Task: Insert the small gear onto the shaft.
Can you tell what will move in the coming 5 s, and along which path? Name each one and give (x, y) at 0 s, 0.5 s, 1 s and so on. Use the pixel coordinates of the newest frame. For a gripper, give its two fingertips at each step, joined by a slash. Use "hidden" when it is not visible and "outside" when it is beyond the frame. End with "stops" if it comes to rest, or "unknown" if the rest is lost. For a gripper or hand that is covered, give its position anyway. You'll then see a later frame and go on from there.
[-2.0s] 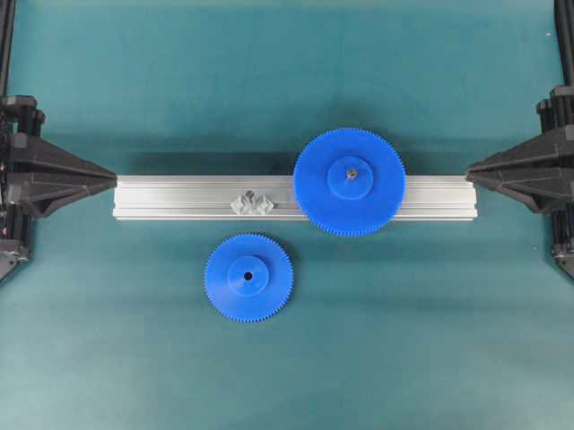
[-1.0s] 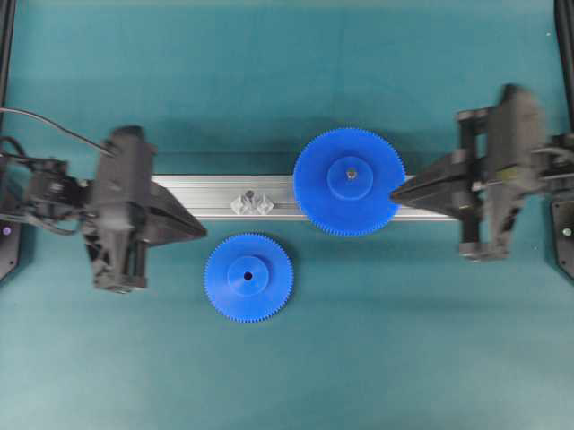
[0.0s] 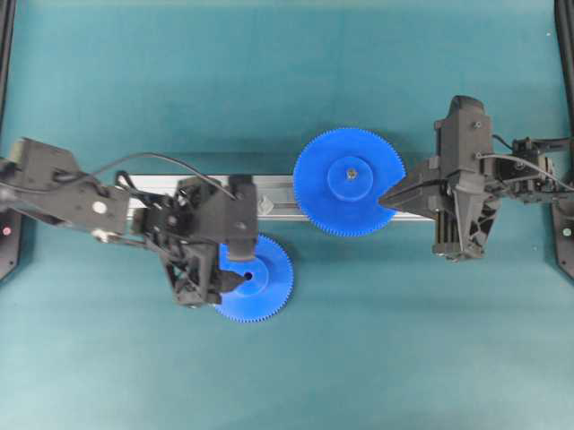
small blue gear: (248, 278) (248, 278) (248, 278) (248, 278) (248, 278) (248, 278) (248, 278) (248, 278) (247, 278) (244, 278) (245, 248)
robot's left gripper: (253, 230)/(252, 288) (257, 240)/(256, 297) (254, 250)/(254, 307) (254, 254)/(253, 311) (252, 257)/(253, 312) (240, 255)/(242, 309) (236, 254)/(238, 309) (231, 253)/(233, 309) (229, 260)/(230, 304) (241, 259)/(239, 304) (255, 246)/(254, 295)

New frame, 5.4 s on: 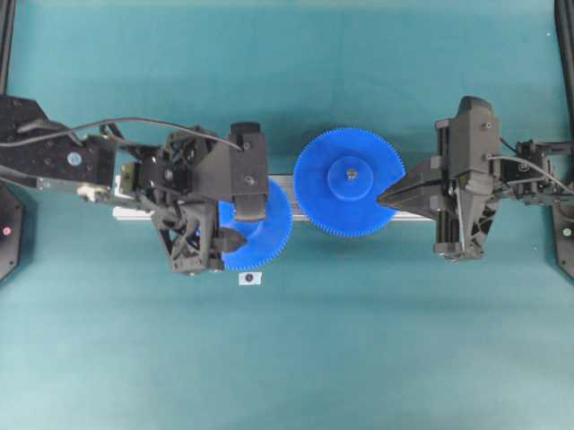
small blue gear: (246, 223) (253, 210) (258, 199) (256, 197) (250, 195) (250, 195) (250, 195) (251, 200) stops
robot's left gripper: (252, 193)/(252, 244) (257, 178)/(259, 227) (259, 177)/(261, 225) (242, 176)/(243, 223) (230, 173)/(232, 219) (234, 171)/(236, 217) (242, 166)/(245, 212) (242, 159)/(246, 216) (241, 152)/(245, 210) (217, 159)/(222, 216) (222, 194)/(228, 247)
robot's right gripper: (376, 200)/(376, 197) (375, 194)/(375, 191) (378, 192)/(378, 189) (380, 190)/(380, 187) (380, 189)/(380, 186) stops

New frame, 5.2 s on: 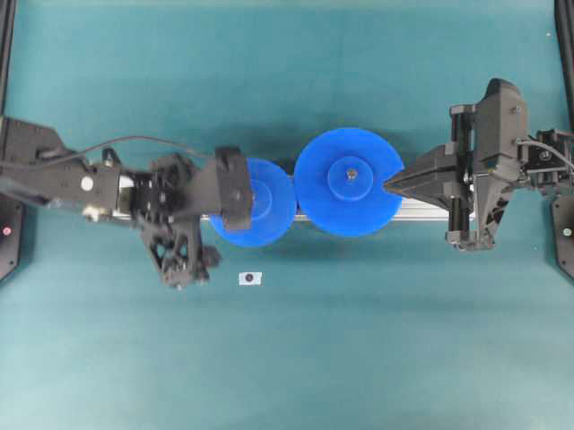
robot's left gripper: (223, 211)/(228, 265) (201, 187)/(205, 249) (160, 182)/(160, 245) (155, 181)/(154, 245) (143, 179)/(140, 244) (121, 179)/(117, 243) (83, 172)/(73, 236) (82, 188)/(75, 247) (84, 196)/(77, 252) (84, 201)/(77, 253) (83, 201)/(77, 254)
robot's right gripper: (384, 186)/(384, 183) (389, 186)/(389, 183) (415, 185)/(415, 182) (450, 186)/(450, 183) (476, 189)/(476, 186) (493, 198)/(492, 195) (494, 204)/(494, 201) (489, 213)/(489, 210) stops

